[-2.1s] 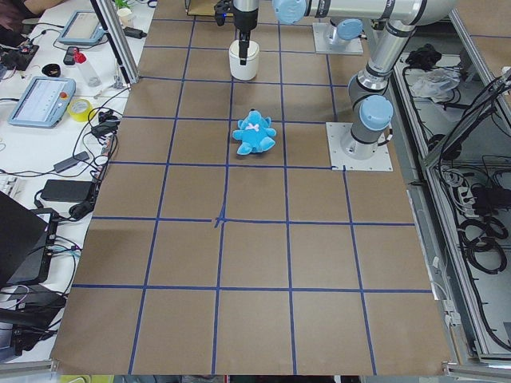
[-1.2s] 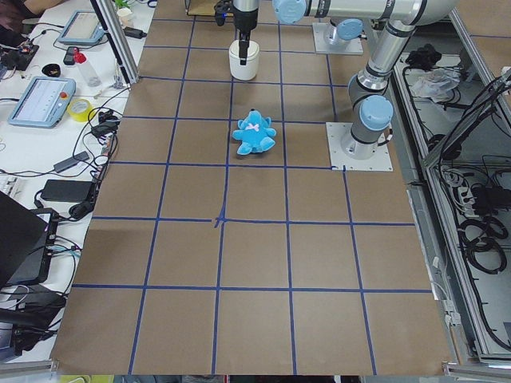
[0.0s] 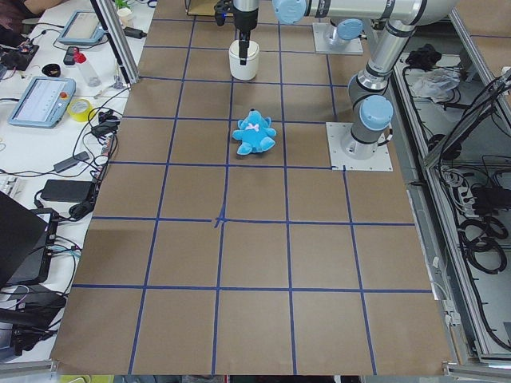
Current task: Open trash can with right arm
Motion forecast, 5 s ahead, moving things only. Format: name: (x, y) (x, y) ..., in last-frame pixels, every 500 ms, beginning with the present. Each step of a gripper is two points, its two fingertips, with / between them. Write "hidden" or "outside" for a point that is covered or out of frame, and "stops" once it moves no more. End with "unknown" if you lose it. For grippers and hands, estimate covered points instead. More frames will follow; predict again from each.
robot's right gripper: outside outside outside (239, 5)/outside (249, 27)/(249, 26) (244, 36)/(244, 36) (241, 39)/(241, 39) (242, 43)/(242, 43) stops

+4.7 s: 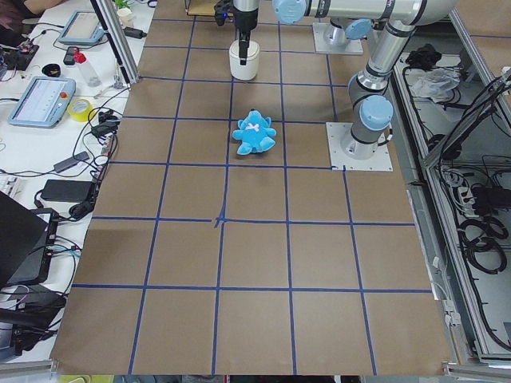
robot's right gripper: (243, 45)/(243, 45) (244, 43)/(244, 43) (247, 21)/(247, 21) outside outside outside outside outside outside outside outside

